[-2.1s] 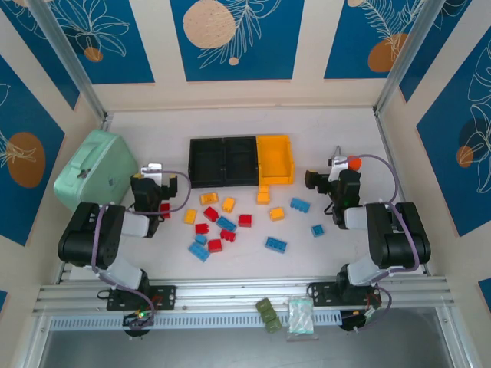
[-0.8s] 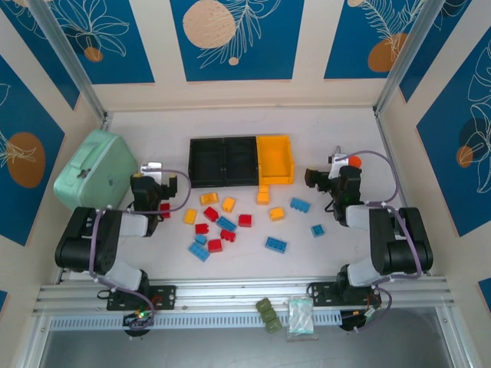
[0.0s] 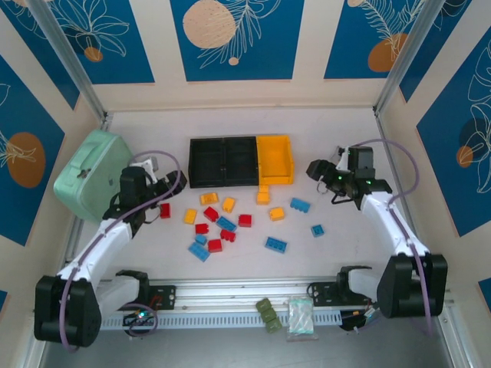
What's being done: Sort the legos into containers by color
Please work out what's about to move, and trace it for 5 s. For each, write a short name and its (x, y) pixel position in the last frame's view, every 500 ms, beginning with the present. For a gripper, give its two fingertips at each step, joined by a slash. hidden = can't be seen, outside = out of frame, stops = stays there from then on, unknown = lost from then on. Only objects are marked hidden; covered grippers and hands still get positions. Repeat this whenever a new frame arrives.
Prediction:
narrow blue lego brick: (300, 205) (299, 206) (298, 207) (297, 209) (284, 177) (276, 165) stops
yellow lego brick: (277, 214) (277, 214) (277, 214) (277, 214) (277, 214) (277, 214) (277, 214) (277, 214) (277, 214) (277, 214) (270, 203)
robot's left gripper: (168, 183)/(183, 176) (177, 213)/(192, 206) (178, 218)/(193, 210) (179, 220)/(194, 212) (189, 225)/(203, 219) (197, 222)/(212, 219) (195, 222)/(211, 218) (194, 221)/(210, 217) (195, 222)/(212, 220) (203, 228)/(219, 227) (205, 226)/(221, 226)
robot's right gripper: (311, 171)/(327, 180) (289, 194)/(307, 201) (292, 207)/(301, 209) (295, 207)/(299, 207) (285, 181)/(289, 182) (271, 161)/(275, 161) (270, 161)/(277, 162) (271, 153)/(281, 154) (276, 195)/(293, 196) (270, 209)/(286, 208) (271, 212)/(284, 210)

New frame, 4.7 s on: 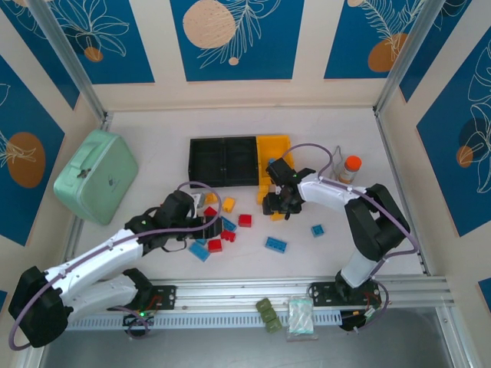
yellow lego brick: (277, 214) (265, 196) (253, 178) (242, 163) (240, 164) stops
robot's left gripper: (204, 226)/(221, 226) (205, 226)/(222, 226) (202, 222)/(219, 221) (196, 222)/(214, 220) (194, 225)/(211, 223) (192, 226)/(210, 223) (183, 224)/(202, 221) (181, 224)/(200, 224) (163, 215)/(183, 213) (159, 213)/(173, 210) (168, 207)/(175, 206)
robot's right gripper: (270, 211)/(286, 210) (272, 211)/(282, 210) (259, 184)/(268, 183) (239, 159)/(248, 158) (238, 157)/(247, 156) (235, 157)/(247, 156) (238, 156)/(251, 155) (258, 194)/(271, 192) (255, 223)/(267, 220) (242, 238)/(253, 234) (240, 235)/(251, 232)

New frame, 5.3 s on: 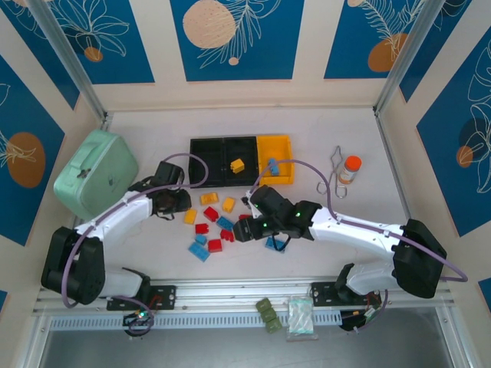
large blue lego brick: (276, 245) (276, 245) (276, 245) (276, 245) (276, 245) (275, 245) (271, 248) (267, 236) (269, 190) (272, 155) (269, 150)
robot's left gripper: (179, 205)/(186, 204) (202, 172)/(209, 171) (205, 166)/(212, 166) (202, 165)/(215, 164) (205, 176)/(219, 176) (203, 219)/(215, 219) (201, 226)/(214, 224) (202, 228)/(214, 226) (208, 223)/(220, 221) (215, 223)/(228, 222) (214, 222)/(227, 221)
robot's right gripper: (237, 232)/(250, 228) (239, 226)/(252, 223) (245, 225)/(258, 223) (248, 224)/(262, 221) (272, 215)/(289, 216) (272, 236)/(289, 236) (265, 252)/(277, 249) (264, 242)/(272, 240) (268, 188)/(276, 187) (269, 155)/(276, 156) (267, 150)/(275, 151)

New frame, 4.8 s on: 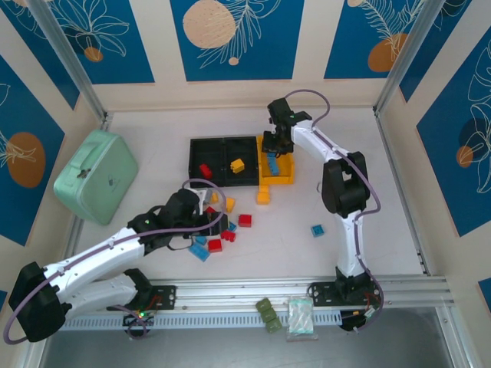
small square blue lego brick: (318, 231) (318, 231) (318, 231) (318, 231) (317, 231) (307, 234) (301, 233) (286, 195) (279, 157) (276, 149) (278, 150)
robot's left gripper: (214, 222)/(227, 222) (214, 222)/(227, 221) (212, 222)/(225, 221) (225, 224)/(239, 227) (246, 233)/(260, 239) (247, 232)/(261, 238) (246, 233)/(260, 239) (237, 223)/(252, 228) (224, 223)/(240, 227) (220, 223)/(236, 227) (218, 224)/(234, 227)
robot's right gripper: (268, 151)/(276, 151) (264, 149)/(276, 150) (265, 148)/(279, 149) (289, 187)/(306, 189) (307, 217)/(325, 223) (299, 229)/(312, 232) (299, 232)/(307, 233) (283, 194)/(290, 194) (274, 155)/(282, 155) (273, 149)/(281, 149) (271, 151)/(282, 151)

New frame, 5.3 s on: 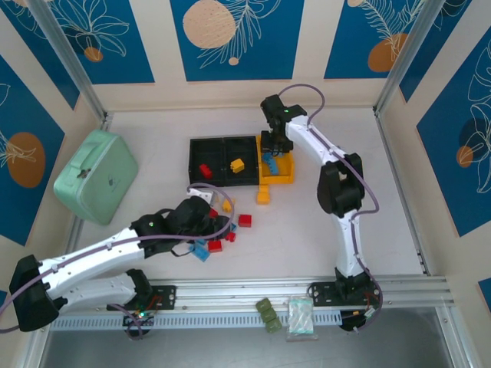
robot's left gripper: (210, 220)/(227, 222) (190, 220)/(207, 218) (178, 227)/(195, 223) (183, 218)/(199, 216) (188, 216)/(195, 215) (196, 201)/(203, 200) (231, 177)/(238, 177) (242, 166)/(249, 167) (239, 167)/(250, 168) (232, 170)/(247, 171) (205, 216)/(220, 216)
robot's right gripper: (268, 151)/(279, 151) (271, 170)/(283, 170) (264, 214)/(276, 214) (259, 229)/(271, 228) (256, 232)/(267, 230) (251, 230)/(262, 228) (262, 220)/(275, 219) (272, 220)/(285, 221) (273, 221)/(286, 222) (275, 219)/(290, 221) (265, 206)/(282, 208)

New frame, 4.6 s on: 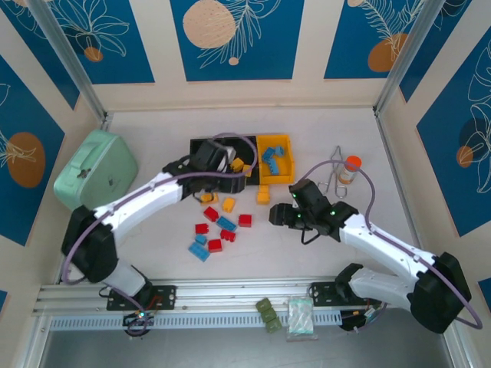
yellow lego brick: (263, 199) hidden hidden (261, 199) (251, 181) (241, 156) (237, 151) (235, 155) stops
robot's left gripper: (227, 182)/(242, 183) (201, 220)/(216, 220) (198, 225)/(212, 223) (198, 226)/(212, 224) (197, 225)/(211, 223) (196, 206)/(212, 203) (194, 206)/(210, 202) (193, 210)/(208, 206) (204, 213)/(219, 210) (217, 217)/(232, 216) (216, 216)/(231, 215)
robot's right gripper: (274, 216)/(290, 218) (262, 203)/(279, 205) (257, 197)/(273, 198) (258, 198)/(269, 198) (251, 181)/(261, 181) (239, 153)/(249, 153) (233, 145)/(243, 145) (232, 149)/(245, 149) (248, 164)/(263, 163) (259, 188)/(276, 188) (260, 190)/(275, 191)

